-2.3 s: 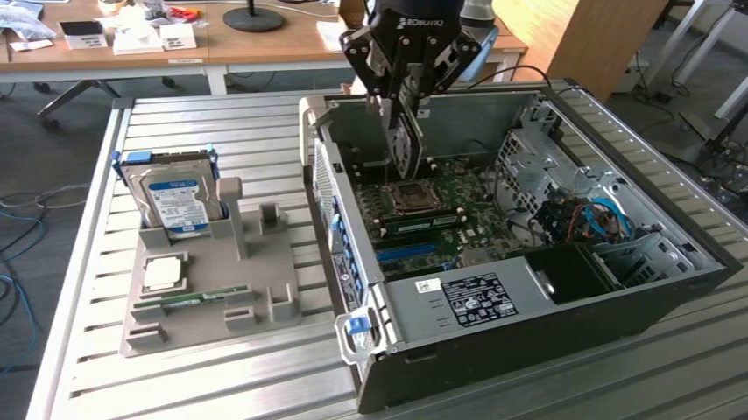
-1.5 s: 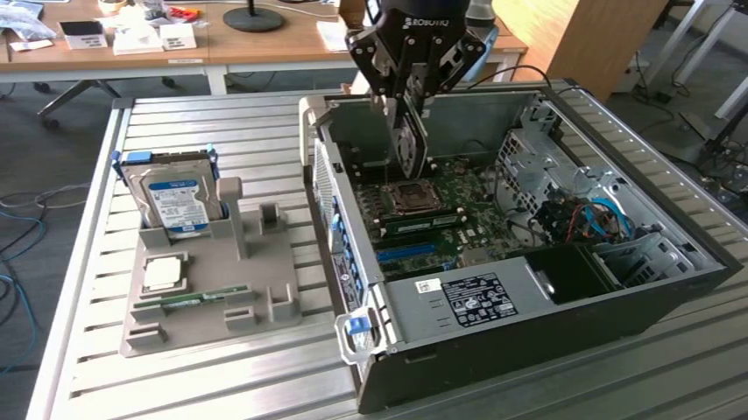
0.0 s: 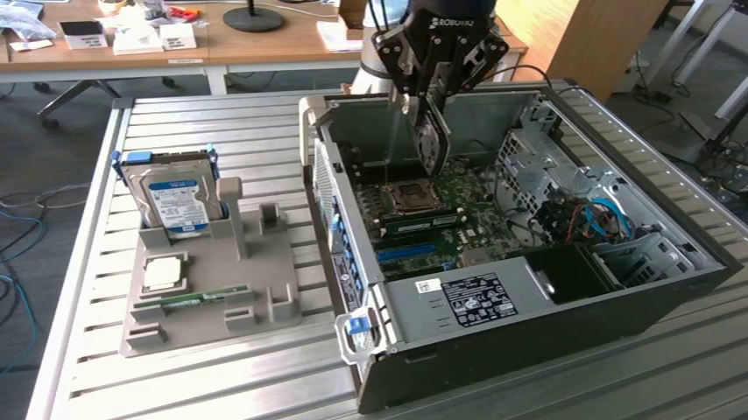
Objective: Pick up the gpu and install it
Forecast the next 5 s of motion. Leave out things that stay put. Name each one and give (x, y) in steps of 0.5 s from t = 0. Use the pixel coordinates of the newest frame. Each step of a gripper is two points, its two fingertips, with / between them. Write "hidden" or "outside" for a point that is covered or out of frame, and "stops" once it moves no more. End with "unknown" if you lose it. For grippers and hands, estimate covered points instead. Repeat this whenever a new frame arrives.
graphics card with black fan: (429, 127) (438, 126) (447, 125) (456, 124) (464, 123) (471, 122) (478, 121) (486, 120) (493, 119) (500, 118) (507, 117)
gripper: (431, 121)/(417, 122) (440, 120)/(426, 121) (448, 119)/(434, 120) (456, 119)/(442, 120) (464, 118)/(451, 119) (471, 117)/(458, 118) (481, 116)/(467, 117) (488, 116)/(475, 116) (496, 115)/(483, 116) (504, 114)/(491, 115) (511, 114)/(498, 114)

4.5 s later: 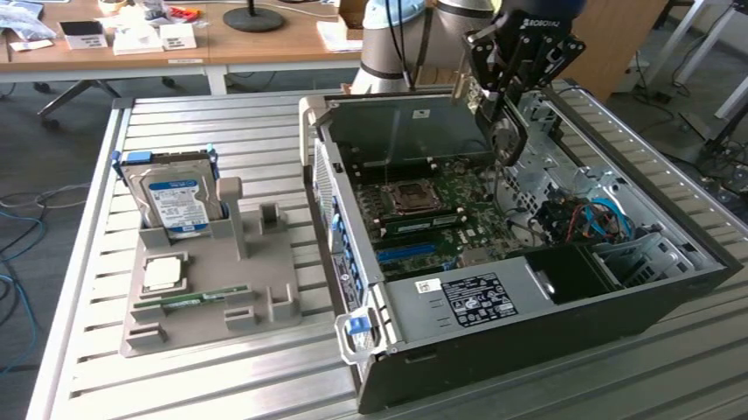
graphics card with black fan: (500, 118) (507, 117) (510, 116) (511, 115) (515, 115) (522, 113) (531, 112) (537, 110) (543, 109) stops
gripper: (504, 114)/(491, 115) (511, 114)/(498, 114) (514, 113)/(502, 114) (514, 113)/(502, 114) (518, 113)/(506, 114) (528, 112)/(515, 113) (537, 111)/(525, 112) (545, 111)/(533, 111) (553, 110)/(541, 111) stops

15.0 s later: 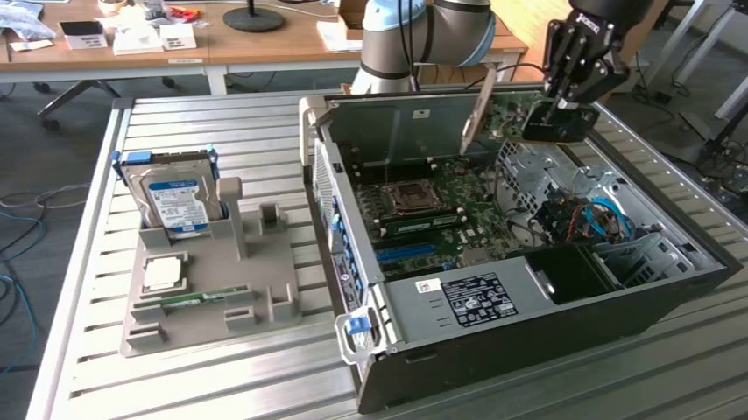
graphics card with black fan: (532, 119) (532, 119) (532, 120) (532, 120) (532, 120) (530, 121) (526, 122) (522, 124) stops
gripper: (547, 113)/(552, 121) (546, 114)/(553, 122) (546, 114)/(553, 122) (546, 114)/(553, 122) (546, 114)/(553, 122) (544, 115)/(551, 122) (539, 116)/(546, 123) (534, 117)/(542, 125) stops

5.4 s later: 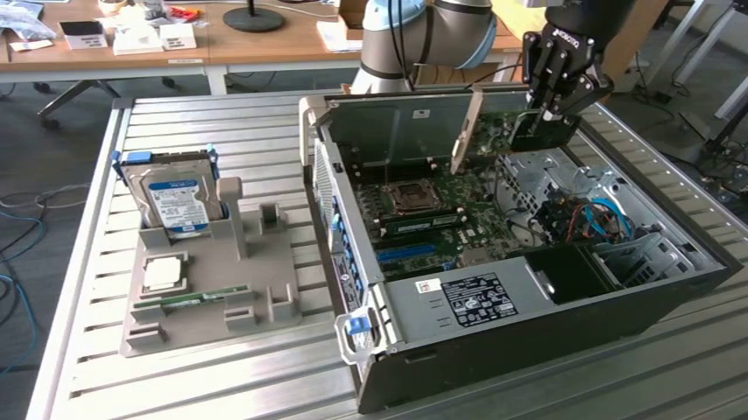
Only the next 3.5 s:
graphics card with black fan: (515, 131) (515, 131) (512, 131) (509, 133) (507, 135) (503, 139) (498, 146) (490, 153)
gripper: (531, 124)/(538, 132) (531, 124)/(537, 132) (528, 125)/(535, 133) (523, 126)/(530, 134) (523, 126)/(529, 134) (519, 131)/(525, 140) (514, 138)/(520, 146) (501, 149)/(507, 157)

